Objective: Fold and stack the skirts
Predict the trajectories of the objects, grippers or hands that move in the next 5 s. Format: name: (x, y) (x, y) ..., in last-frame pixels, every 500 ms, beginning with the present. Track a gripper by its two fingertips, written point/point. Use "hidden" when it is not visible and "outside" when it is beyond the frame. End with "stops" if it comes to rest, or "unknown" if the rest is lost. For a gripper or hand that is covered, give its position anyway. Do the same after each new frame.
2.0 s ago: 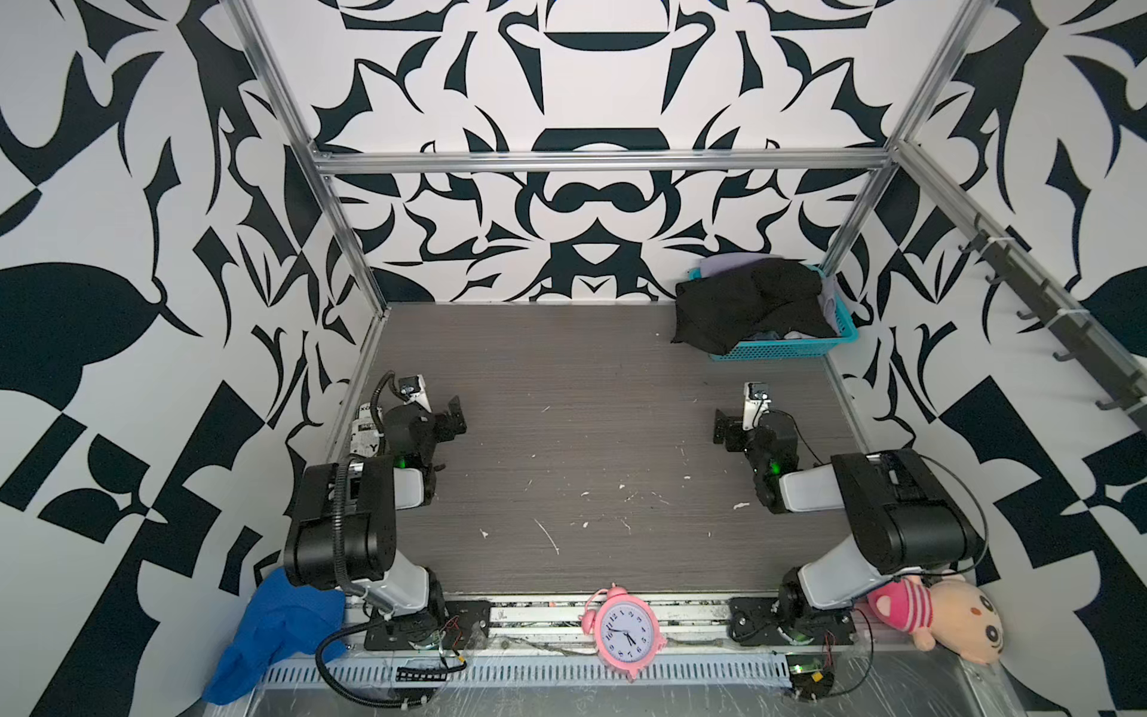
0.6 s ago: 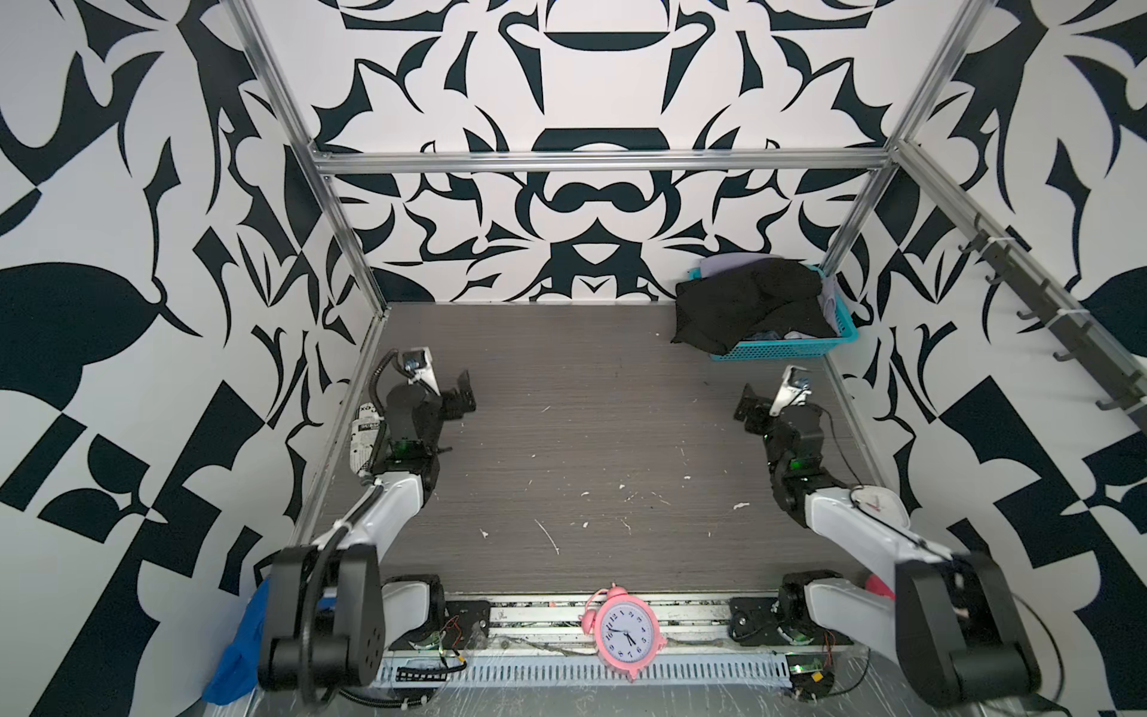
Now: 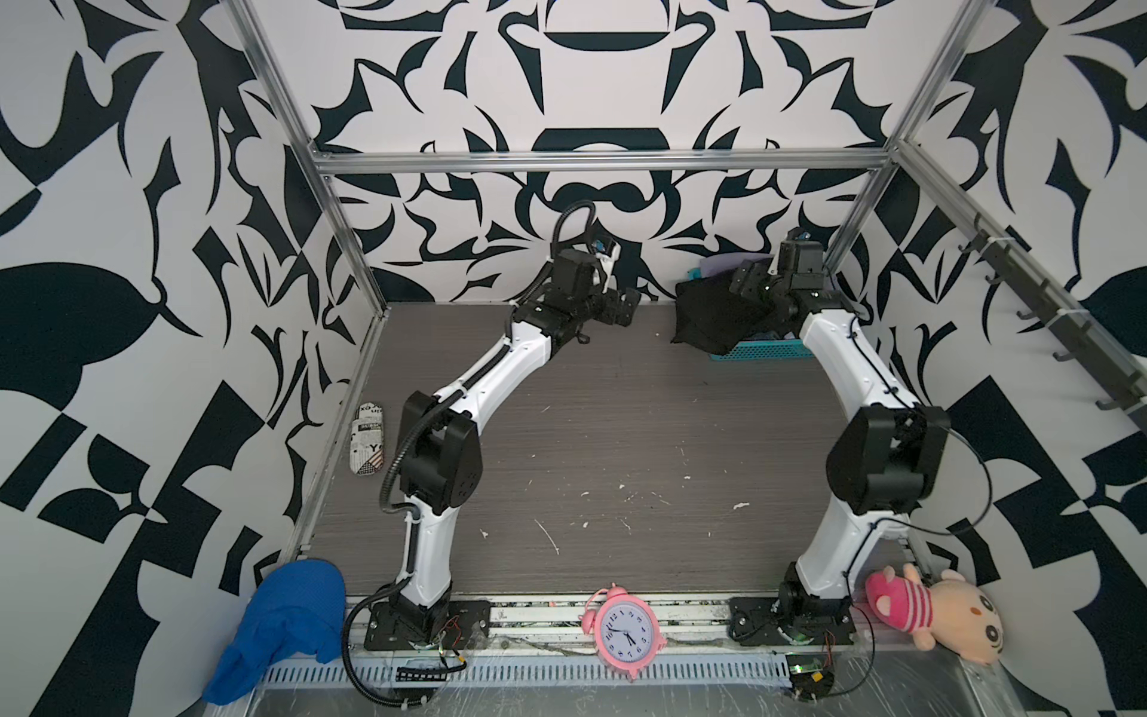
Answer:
black skirt: (747, 303) (747, 303) (746, 305) (754, 295) (706, 309) (632, 398) (627, 400) (627, 401) (623, 400) (618, 400) (612, 401)
robot's left gripper: (599, 281)/(640, 293) (604, 320)/(642, 333) (594, 324)/(634, 337) (594, 316)/(634, 330) (608, 320)/(640, 337) (596, 369)/(624, 386) (584, 388)/(610, 399) (600, 370)/(605, 371) (587, 359)/(588, 359) (570, 359)/(570, 359) (551, 353)/(552, 353)
robot's right gripper: (738, 273)/(773, 288) (736, 302)/(766, 317) (747, 295)/(747, 295) (758, 235)/(759, 235) (704, 246)/(704, 246) (642, 320)/(642, 320) (638, 323)/(638, 323) (639, 326)/(639, 326) (636, 330)/(642, 332) (647, 342)/(661, 345) (627, 420)/(636, 424)

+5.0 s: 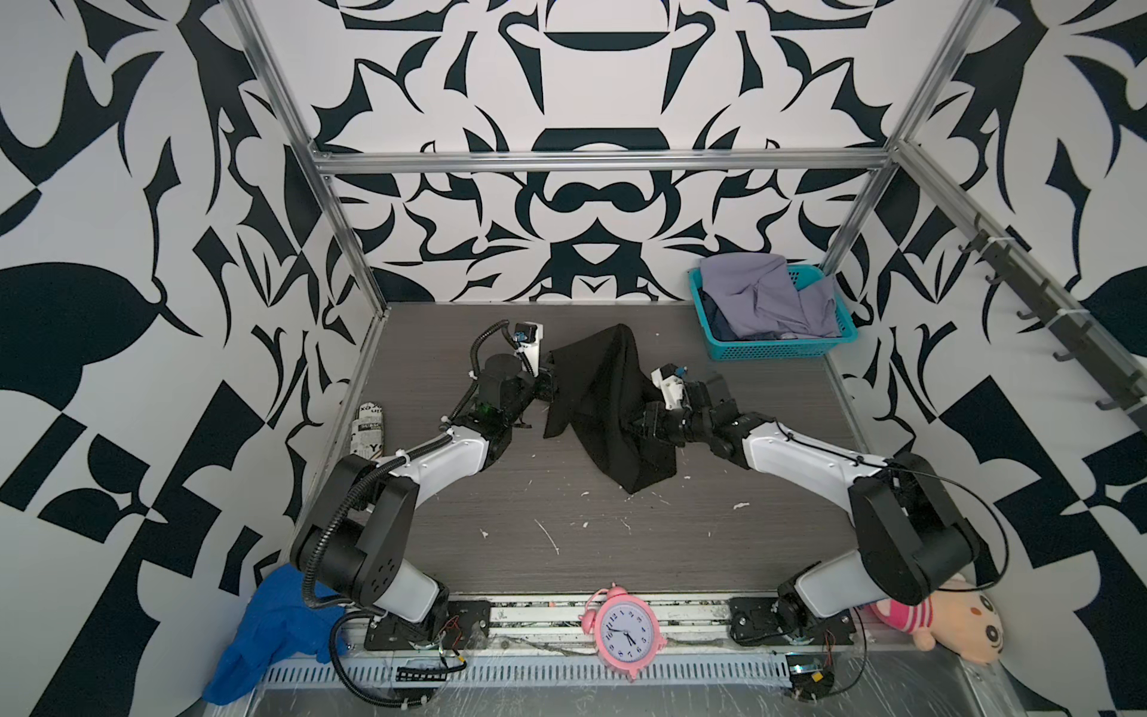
black skirt: (611, 402) (611, 400) (611, 393) (620, 385) (623, 410) (594, 432) (581, 432) (577, 428) (573, 419) (591, 333) (593, 393)
robot's left gripper: (551, 353)/(552, 353) (549, 353)/(550, 353) (528, 346)/(528, 346) (484, 329)/(485, 329) (472, 334)/(473, 334) (511, 347)/(511, 347) (508, 339)/(509, 339) (506, 338)/(507, 338) (492, 332)/(492, 332) (462, 293)/(463, 293) (456, 329)/(456, 329)
robot's right gripper: (624, 422)/(634, 425) (626, 414)/(626, 414) (662, 378)/(662, 379) (724, 329)/(725, 329) (736, 338)/(736, 338) (676, 360)/(692, 366) (665, 350)/(682, 359) (647, 367)/(658, 376) (651, 350)/(651, 350) (687, 278)/(687, 278) (704, 318)/(704, 318)

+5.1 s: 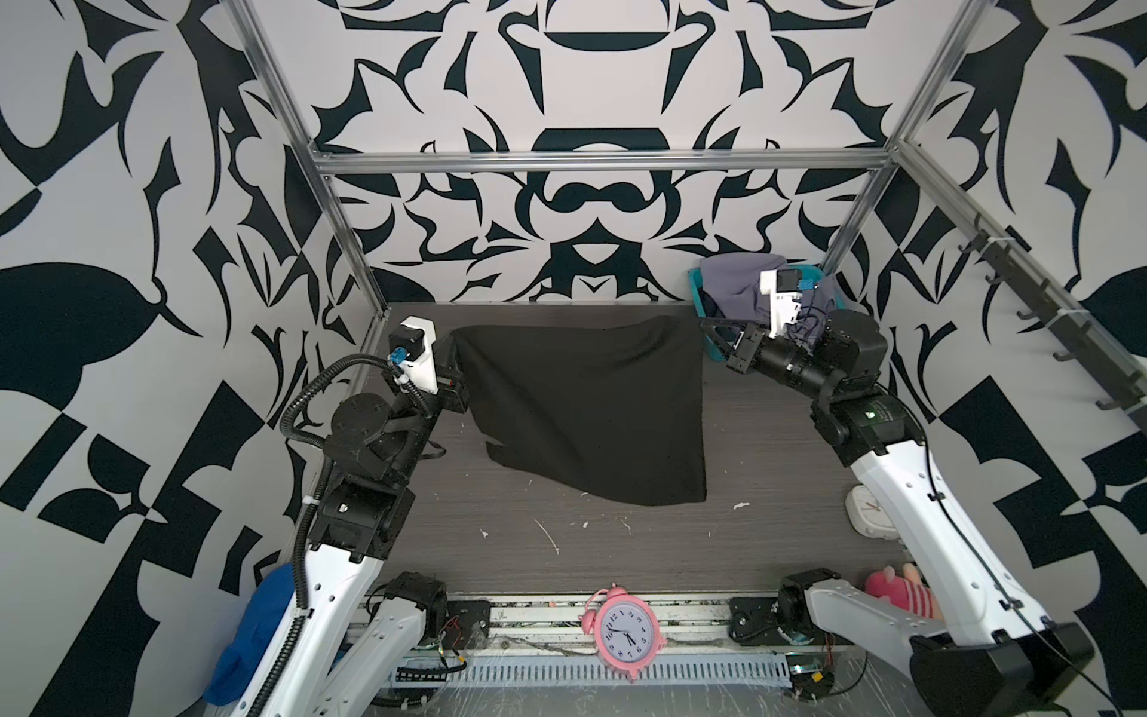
black skirt: (593, 405) (577, 362) (571, 327) (558, 364) (556, 375) stops
robot's left gripper: (455, 331)/(455, 331) (472, 299)/(473, 299) (464, 282)/(464, 282) (441, 400)/(470, 395) (463, 372)/(495, 365) (482, 360)/(507, 355) (501, 370)/(502, 370) (488, 334)/(496, 332) (489, 364)/(512, 354) (508, 354)/(509, 354) (487, 339)/(506, 331)
robot's right gripper: (705, 322)/(705, 322) (671, 299)/(671, 299) (666, 273)/(668, 273) (664, 423)/(674, 427) (644, 369)/(658, 376) stops

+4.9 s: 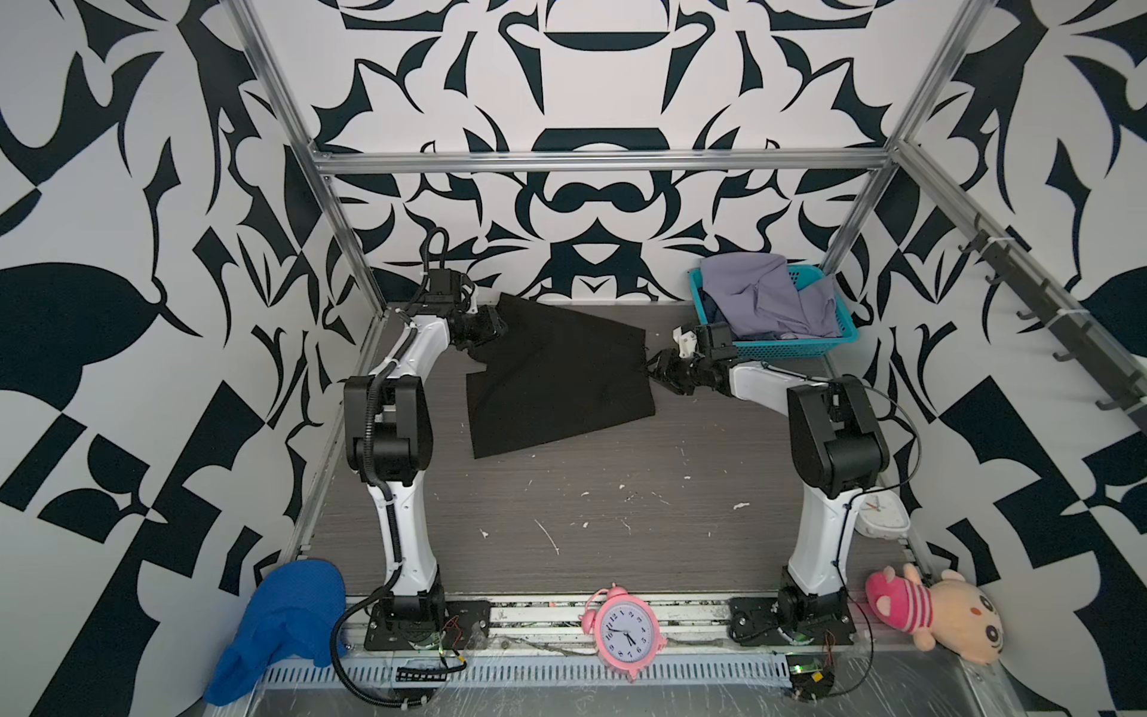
black skirt: (556, 375) (556, 375) (556, 375) (556, 375) (556, 375) (556, 375) (558, 372) (564, 365) (550, 373) (508, 418) (496, 430)
robot's left gripper: (490, 335)/(505, 328) (486, 367)/(511, 356) (484, 362)/(510, 351) (479, 365)/(507, 355) (506, 364)/(516, 360) (506, 347)/(506, 347) (503, 340)/(504, 339) (491, 331)/(491, 331) (462, 293)/(463, 292) (480, 332)/(481, 332) (485, 342)/(485, 342)
robot's right gripper: (641, 369)/(652, 377) (640, 367)/(651, 376) (639, 367)/(649, 376) (639, 367)/(649, 375) (639, 367)/(649, 376) (645, 364)/(656, 373) (634, 374)/(638, 378) (645, 340)/(645, 340) (676, 324)/(676, 324) (648, 389)/(654, 390) (598, 428)/(608, 432)

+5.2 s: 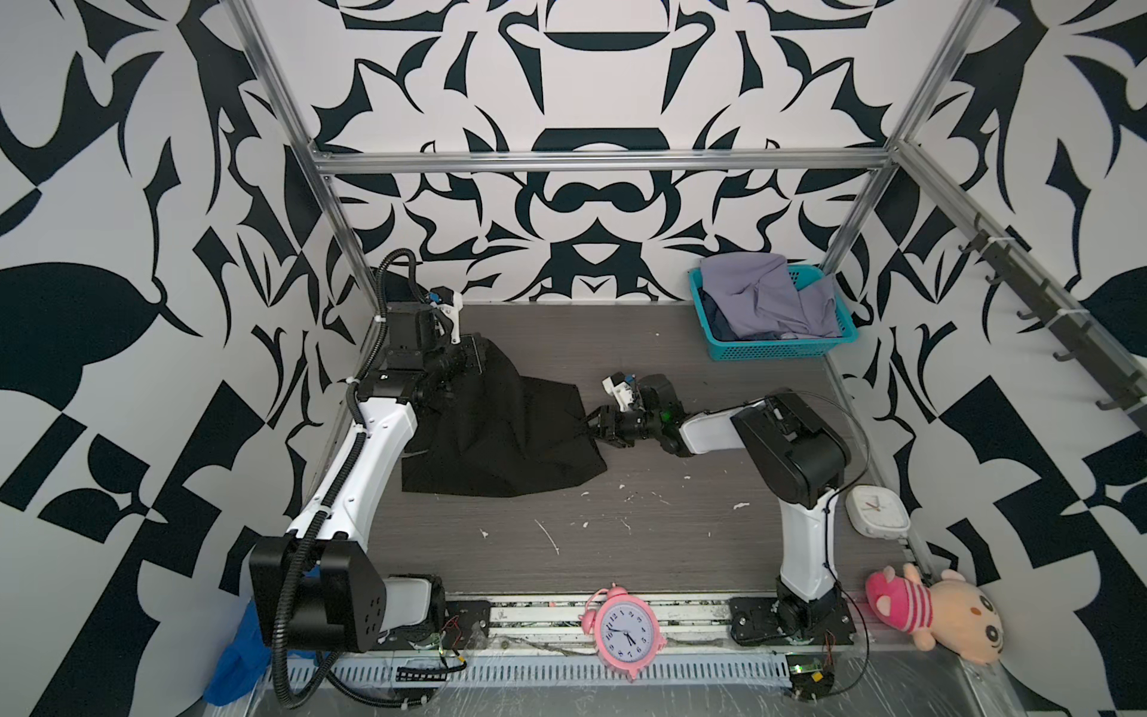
black skirt: (496, 430) (499, 423) (522, 405) (555, 395) (564, 396) (572, 398) (577, 398) (582, 398) stops
robot's left gripper: (484, 342)/(484, 342) (482, 343)/(482, 343) (456, 322)/(456, 322) (450, 318)/(450, 318) (469, 321)/(469, 321) (489, 315)/(489, 315) (462, 276)/(496, 270) (493, 401)/(516, 394) (510, 455)/(531, 447) (506, 465)/(508, 463) (495, 498)/(518, 480)
robot's right gripper: (577, 427)/(587, 433) (564, 426)/(564, 426) (605, 364)/(605, 364) (662, 360)/(662, 360) (660, 372)/(661, 372) (666, 358)/(666, 358) (663, 309)/(685, 313) (681, 393)/(691, 396) (670, 424)/(679, 427) (685, 449)/(686, 449) (684, 442)/(691, 444)

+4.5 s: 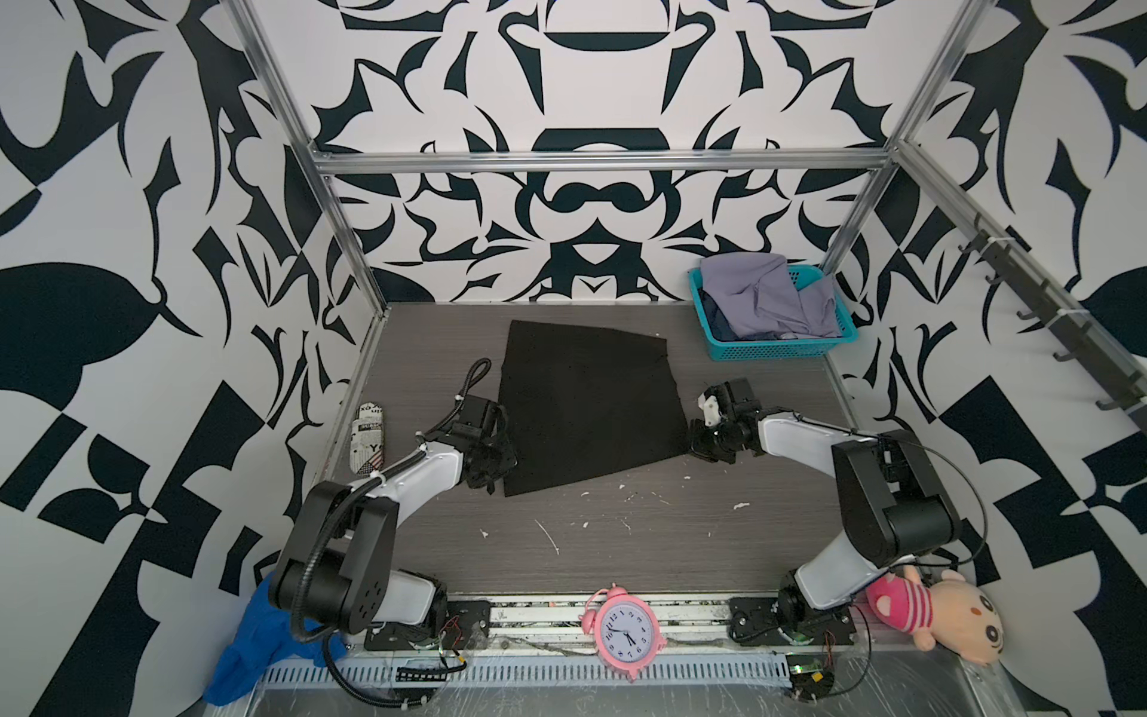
robot's left gripper: (506, 465)/(508, 463) (495, 498)/(518, 480) (516, 494)/(517, 493) (514, 489)/(515, 489) (509, 466)/(510, 466) (482, 341)/(483, 340) (466, 310)/(467, 310) (483, 331)/(483, 331) (479, 310)/(486, 309) (470, 316)/(508, 310) (495, 386)/(520, 379)
robot's right gripper: (685, 449)/(686, 449) (684, 442)/(691, 444) (682, 433)/(700, 443) (673, 443)/(687, 457) (679, 428)/(679, 428) (711, 343)/(711, 343) (723, 335)/(723, 335) (692, 356)/(692, 356) (660, 303)/(671, 312) (652, 302)/(669, 311) (643, 384)/(660, 388)

